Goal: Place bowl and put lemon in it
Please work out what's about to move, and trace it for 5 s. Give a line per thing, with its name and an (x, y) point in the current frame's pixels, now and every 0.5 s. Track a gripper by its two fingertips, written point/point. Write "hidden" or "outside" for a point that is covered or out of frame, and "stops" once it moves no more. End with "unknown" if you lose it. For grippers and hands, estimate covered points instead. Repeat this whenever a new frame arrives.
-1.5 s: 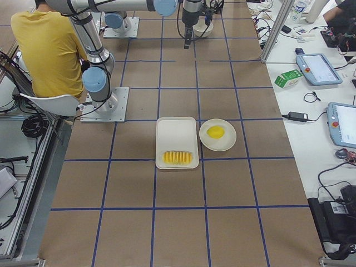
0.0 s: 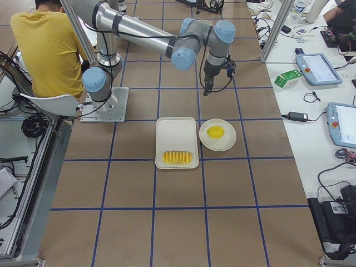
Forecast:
yellow lemon: (216, 132) (216, 132) (216, 132) (216, 132) (215, 123) (212, 104) (210, 89) (209, 77) (207, 64) (204, 52) (201, 48)
small white bowl: hidden hidden (202, 28) (202, 28) (202, 31) (201, 38) (199, 43) (197, 48) (195, 53) stops
left gripper: (205, 95)/(209, 88) (211, 113)/(213, 105) (216, 130)/(217, 121) (219, 138)/(219, 129) (218, 129)/(218, 121) (215, 109)/(215, 101) (213, 95)/(213, 87) (211, 83)/(211, 75) (209, 70)/(209, 63) (205, 58)/(206, 51) (202, 53)/(203, 47)
right gripper: (198, 14)/(199, 11) (200, 20)/(200, 16) (201, 25)/(202, 21) (202, 26)/(202, 23) (202, 28)/(202, 26) (201, 34)/(201, 32) (199, 39)/(199, 37) (197, 43)/(197, 41) (195, 48)/(195, 45) outside outside

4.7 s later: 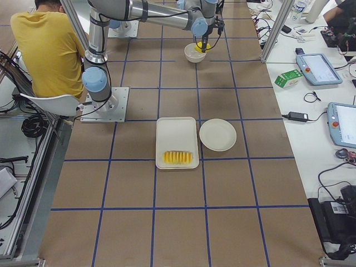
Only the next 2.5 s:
yellow lemon: (202, 47) (200, 49) (197, 51) (195, 53) stops

